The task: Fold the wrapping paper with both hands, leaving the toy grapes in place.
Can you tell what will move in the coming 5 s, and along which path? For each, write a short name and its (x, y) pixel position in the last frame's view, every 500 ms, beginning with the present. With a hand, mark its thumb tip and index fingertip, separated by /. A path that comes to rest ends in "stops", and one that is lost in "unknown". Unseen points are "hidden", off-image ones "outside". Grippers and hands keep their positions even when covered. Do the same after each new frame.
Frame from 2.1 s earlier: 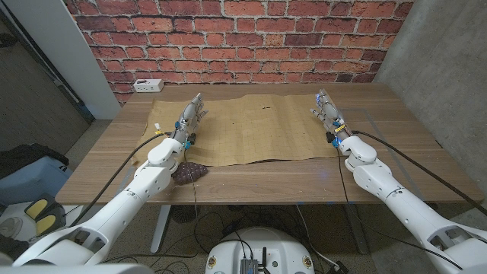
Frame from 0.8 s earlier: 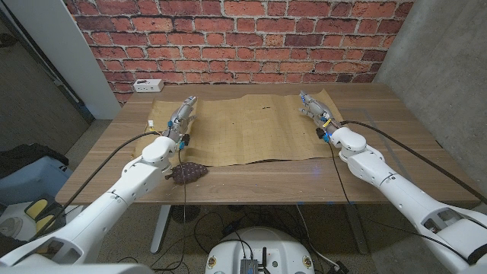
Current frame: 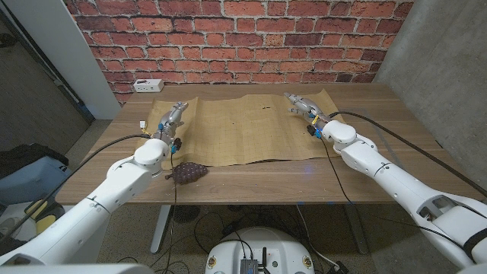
left robot hand: (183, 122)/(187, 104) (180, 110)/(174, 108) (174, 114)/(164, 113) (168, 117)/(157, 117) (163, 122)/(151, 122) (158, 124)/(146, 124) (152, 127)/(140, 127) (145, 132)/(131, 133) (140, 137)/(124, 139) (138, 140)/(122, 144) (135, 143)/(120, 148)
right robot hand: (288, 110)/(285, 94) (282, 110)/(276, 96) (275, 111)/(268, 101) (263, 108)/(261, 104) (252, 111)/(256, 105) (248, 116)/(252, 108) (245, 121)/(248, 112) (243, 125)/(245, 116) (244, 130)/(247, 121) (247, 134)/(250, 125) (250, 136)/(253, 126)

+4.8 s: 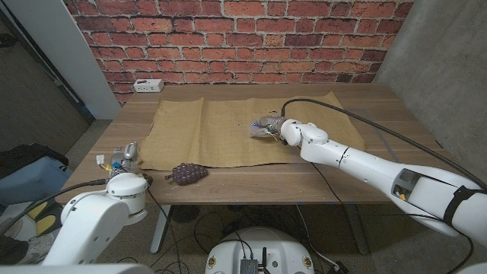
brown wrapping paper with floral side: (252, 132) (254, 133) (256, 134) (258, 135) (259, 135) (260, 135) (259, 135) (257, 135) (262, 131) (270, 127) (272, 125)
left robot hand: (135, 142)/(119, 148) (134, 143)/(121, 149) (133, 144)/(123, 150) (132, 145)/(125, 150) (135, 143)/(134, 153) (144, 142)/(149, 157) (149, 151)/(149, 156) (146, 148)/(146, 150) (163, 121)/(161, 121) (178, 99)/(176, 97) (178, 89)/(175, 86)
right robot hand: (250, 135)/(252, 126) (252, 136)/(254, 126) (254, 137)/(256, 126) (255, 138)/(257, 127) (256, 139)/(257, 127) (256, 139)/(258, 128) (256, 138)/(258, 127) (256, 137)/(258, 126) (259, 134)/(262, 125) (268, 130)/(272, 121) (279, 127)/(283, 118)

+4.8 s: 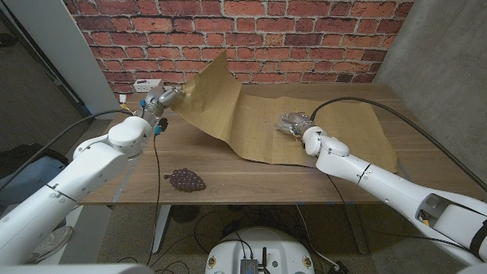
brown wrapping paper with floral side: (276, 125) (264, 126) (253, 126) (242, 121) (244, 119) (249, 120) (258, 125) (267, 130) (275, 135) (281, 135) (284, 132)
left robot hand: (183, 92)/(181, 89) (169, 84)/(166, 81) (154, 75)/(152, 73) (153, 62)/(150, 58) (172, 56)/(170, 52) (195, 56)/(193, 51) (213, 68)/(211, 64) (226, 80)/(224, 75) (233, 84)/(231, 80) (237, 84)/(235, 79) (239, 79)/(236, 75)
right robot hand: (275, 126)/(281, 116) (285, 128)/(286, 120) (294, 129)/(292, 124) (288, 132)/(285, 127) (280, 132)/(277, 128) (273, 132)/(270, 128) (271, 131)/(269, 127) (272, 128)/(274, 119) (275, 121)/(282, 108) (280, 117)/(288, 102) (290, 120)/(298, 104)

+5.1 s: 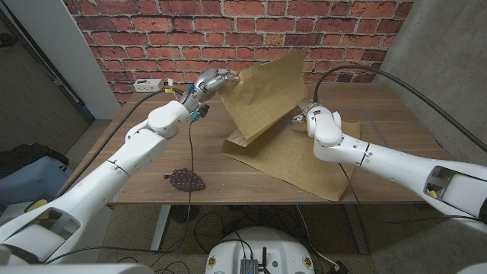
brown wrapping paper with floral side: (285, 132) (288, 133) (292, 133) (297, 136) (305, 142) (308, 146) (312, 150) (316, 155) (319, 158) stops
left robot hand: (239, 78)/(237, 74) (244, 79)/(242, 74) (249, 79)/(247, 74) (257, 83)/(256, 79) (269, 92)/(269, 88) (278, 97)/(280, 97) (285, 100)/(291, 107) (293, 103)/(302, 117) (293, 109)/(302, 122) (282, 118)/(288, 120) (270, 113)/(278, 112)
right robot hand: (292, 120)/(300, 104) (306, 114)/(316, 98) (320, 108)/(333, 91) (329, 98)/(345, 80) (332, 83)/(350, 65) (333, 72)/(351, 53) (329, 67)/(345, 47) (324, 62)/(340, 40) (320, 63)/(336, 41) (318, 71)/(332, 52) (314, 87)/(329, 72)

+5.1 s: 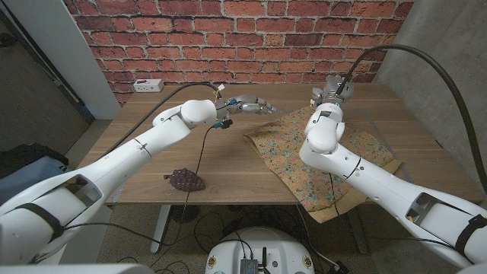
brown wrapping paper with floral side: (320, 157) (320, 157) (320, 157) (320, 157) (320, 157) (323, 158) (323, 158) (317, 156) (308, 155) (299, 154) (297, 155)
left robot hand: (267, 111)/(276, 110) (267, 110)/(272, 106) (265, 110)/(268, 104) (262, 109)/(266, 104) (262, 108)/(266, 102) (263, 109)/(266, 102) (261, 109)/(264, 102) (257, 111)/(258, 101) (252, 112)/(252, 102) (246, 113)/(243, 106) (239, 120)/(242, 112)
right robot hand: (314, 91)/(329, 77) (312, 107)/(321, 97) (313, 121)/(319, 114) (318, 131)/(332, 121) (324, 139)/(341, 130) (328, 144)/(345, 137) (326, 145)/(343, 138) (319, 144)/(332, 134) (312, 143)/(318, 129) (305, 144)/(305, 126) (304, 144)/(302, 125)

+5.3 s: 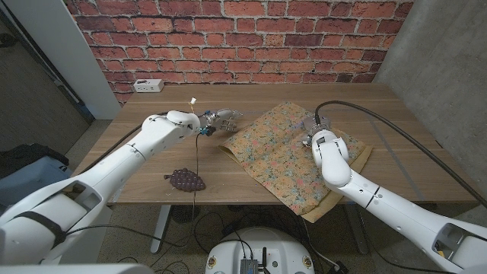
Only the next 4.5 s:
brown wrapping paper with floral side: (297, 155) (303, 157) (313, 158) (318, 159) (320, 158) (323, 158) (328, 157) (327, 153) stops
left robot hand: (236, 126)/(243, 114) (246, 116)/(243, 121) (249, 114)/(252, 121) (255, 112)/(259, 121) (256, 118)/(260, 131) (260, 123)/(265, 135) (266, 117)/(270, 130) (264, 117)/(266, 131) (259, 121)/(260, 131) (269, 122)/(272, 119)

